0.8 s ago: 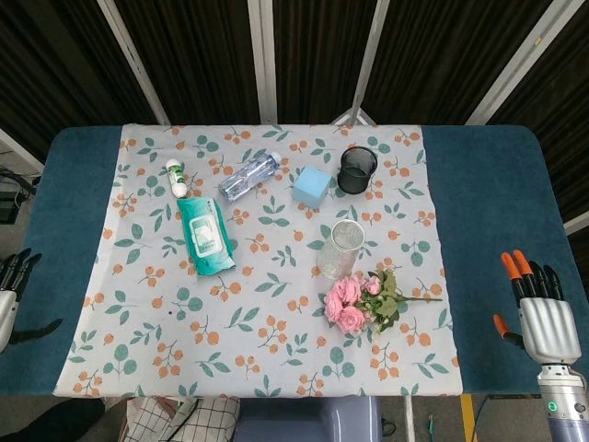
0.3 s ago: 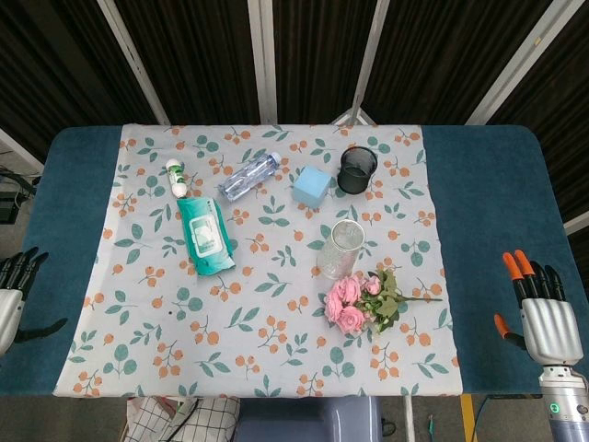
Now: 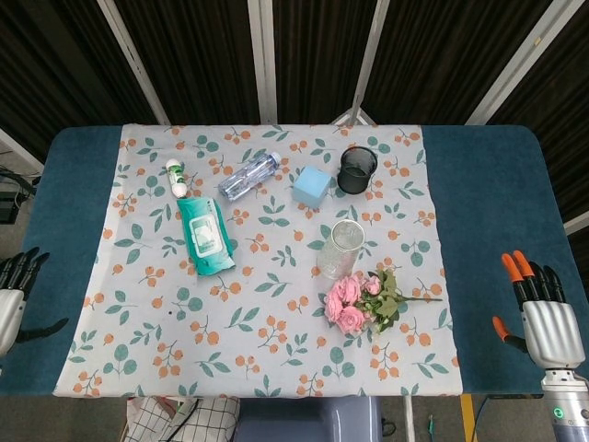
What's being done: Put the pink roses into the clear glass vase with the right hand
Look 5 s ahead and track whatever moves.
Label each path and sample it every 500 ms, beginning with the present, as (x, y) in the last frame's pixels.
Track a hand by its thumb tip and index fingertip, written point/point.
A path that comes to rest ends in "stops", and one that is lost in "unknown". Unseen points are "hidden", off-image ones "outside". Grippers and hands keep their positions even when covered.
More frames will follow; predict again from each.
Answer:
pink rose bouquet: (367, 301) (367, 301) (367, 301) (367, 301) (367, 301) (370, 302) (395, 280) (450, 210) (459, 157) (403, 146) (394, 155)
right robot hand: (494, 318)/(504, 255) (473, 328)/(476, 263) (444, 335)/(440, 269) (391, 329)/(380, 267) (373, 323)/(361, 269) (368, 316)/(362, 278) (395, 291)/(399, 259) (456, 231)/(475, 191) (457, 171)/(479, 157) (403, 157)/(421, 147) (395, 166)/(412, 154)

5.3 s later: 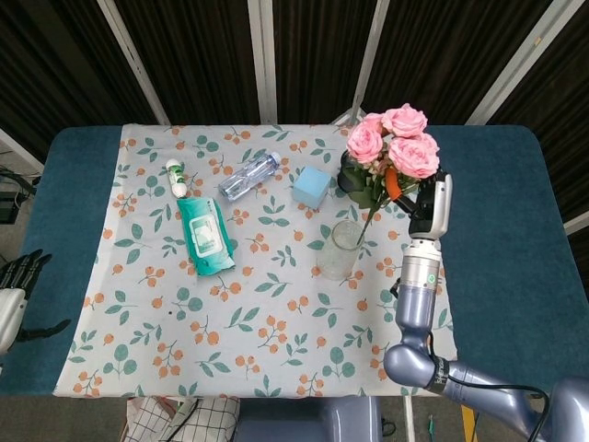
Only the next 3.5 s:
pink rose bouquet: (389, 161) (387, 186) (384, 204) (378, 217) (361, 218) (361, 225) (360, 229) (360, 229)
right robot hand: (390, 170)/(407, 158) (389, 194)/(407, 180) (388, 216)/(405, 196) (380, 234)/(398, 209) (364, 233)/(386, 203) (363, 239)/(391, 191) (376, 254)/(402, 190) (399, 264)/(421, 201)

